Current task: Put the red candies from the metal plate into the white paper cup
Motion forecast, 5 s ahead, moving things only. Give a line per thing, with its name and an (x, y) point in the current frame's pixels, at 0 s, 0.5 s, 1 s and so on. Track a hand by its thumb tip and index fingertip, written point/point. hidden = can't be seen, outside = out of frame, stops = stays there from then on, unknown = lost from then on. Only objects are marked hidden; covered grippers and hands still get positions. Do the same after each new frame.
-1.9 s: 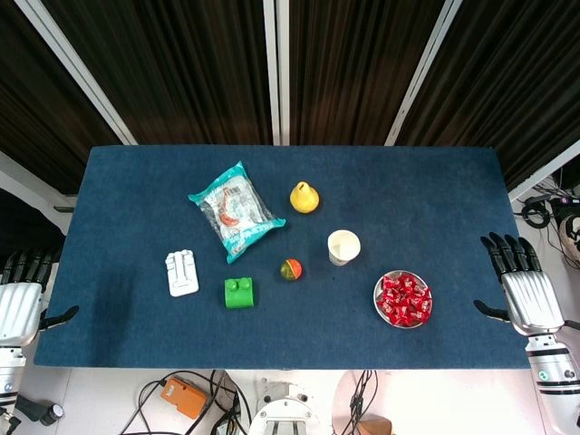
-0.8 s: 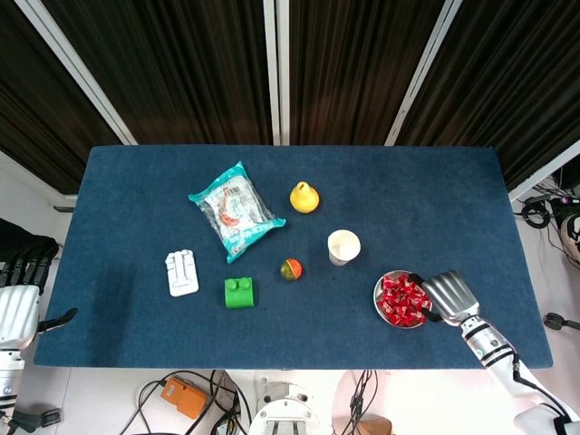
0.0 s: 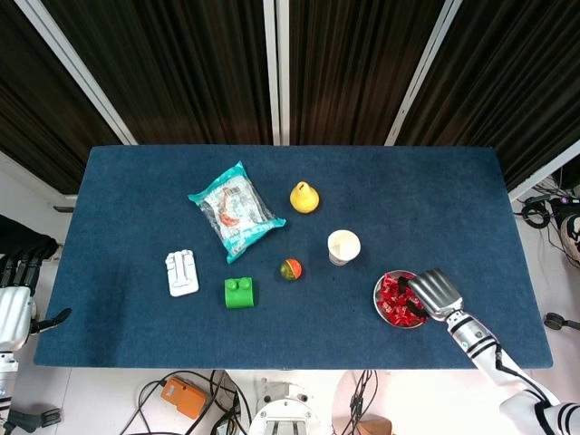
red wrapped candy: (404, 296) (391, 262) (351, 244) (341, 248) stops
red wrapped candy: (392, 295) (392, 295) (392, 295) (392, 295) (392, 295) (392, 295) (391, 294) (392, 291) (372, 251) (347, 238) (343, 250)
right robot hand: (407, 303)/(401, 288) (394, 266)/(390, 256) (361, 250)/(355, 238) (379, 267)/(370, 243) (398, 293)/(383, 265) (401, 305)/(388, 282) (394, 302)/(385, 285) (397, 294)/(389, 280) (378, 253)/(372, 241) (352, 241)/(343, 226) (364, 253)/(350, 233)

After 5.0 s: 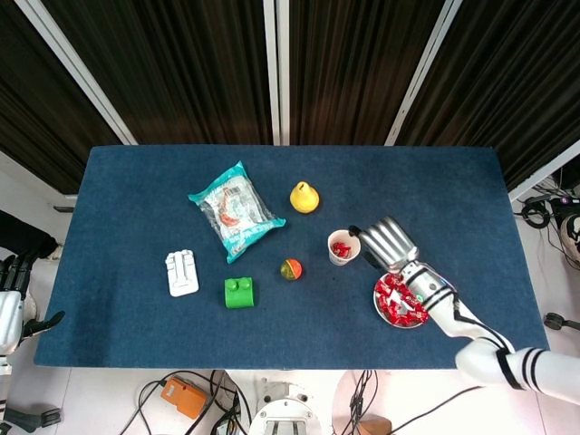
red wrapped candy: (383, 288) (383, 288) (383, 288) (381, 289) (378, 286) (359, 247) (337, 247) stops
right robot hand: (365, 254)/(351, 234) (394, 288)/(384, 270) (392, 295)/(382, 277) (385, 295)/(378, 279) (382, 292)/(376, 278) (362, 253)/(358, 238) (349, 248)/(342, 229) (391, 264)/(385, 246) (415, 286)/(408, 268) (414, 288)/(405, 271) (406, 289)/(398, 272)

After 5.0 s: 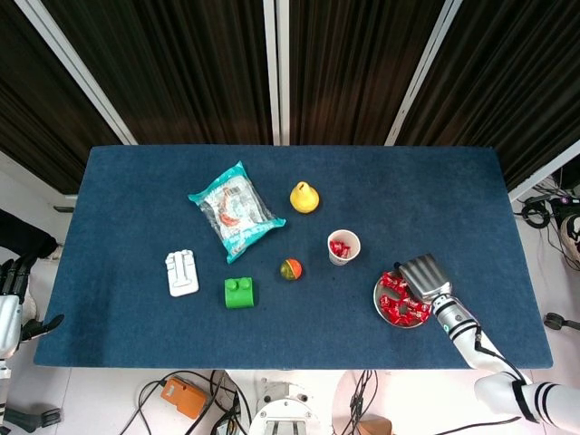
red wrapped candy: (401, 283) (387, 275) (352, 243) (347, 249) stops
red wrapped candy: (389, 280) (385, 281) (389, 291) (389, 291) (389, 291) (389, 291) (387, 290) (365, 251) (338, 240) stops
right robot hand: (407, 289)/(398, 272) (394, 282)/(387, 267) (358, 247)/(352, 233) (353, 249)/(343, 228) (393, 285)/(385, 266) (398, 294)/(390, 279) (391, 295)/(384, 281) (368, 256)/(363, 242) (343, 247)/(334, 231) (368, 269)/(354, 244) (389, 302)/(372, 282)

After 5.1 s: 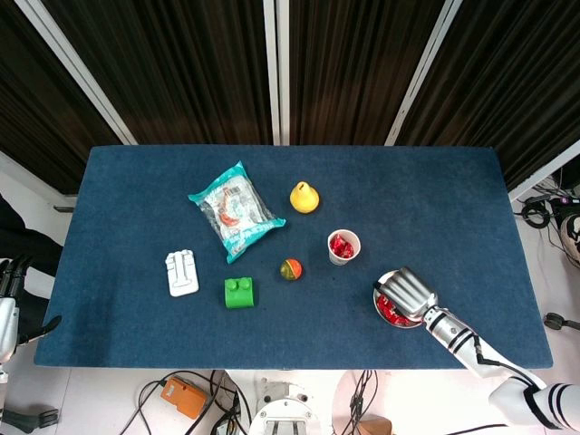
red wrapped candy: (386, 304) (383, 303) (387, 303) (387, 290) (358, 258) (344, 241) stops
right robot hand: (393, 309)/(376, 289) (391, 308)/(374, 287) (391, 306)/(376, 289) (391, 293)/(376, 275) (364, 267)/(350, 247) (348, 250)/(336, 230) (347, 247)/(336, 227) (391, 268)/(381, 247) (435, 295)/(423, 269) (424, 295)/(411, 272) (415, 294)/(403, 274)

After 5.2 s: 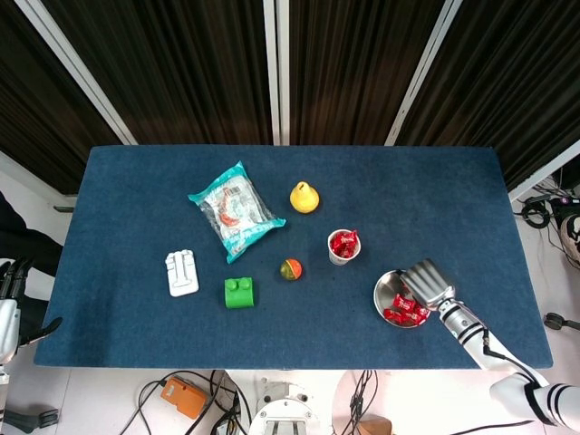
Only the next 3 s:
red wrapped candy: hidden hidden (357, 246) (340, 244) stops
left robot hand: (62, 318)/(28, 261) (60, 318)/(26, 261) (60, 318)/(26, 260) (59, 318)/(26, 260) (60, 316)/(27, 259) (66, 314)/(34, 256) (73, 312)/(43, 253)
right robot hand: (411, 294)/(400, 275) (396, 280)/(387, 264) (358, 253)/(350, 237) (346, 252)/(334, 233) (347, 254)/(331, 226) (403, 270)/(396, 224) (476, 291)/(482, 227)

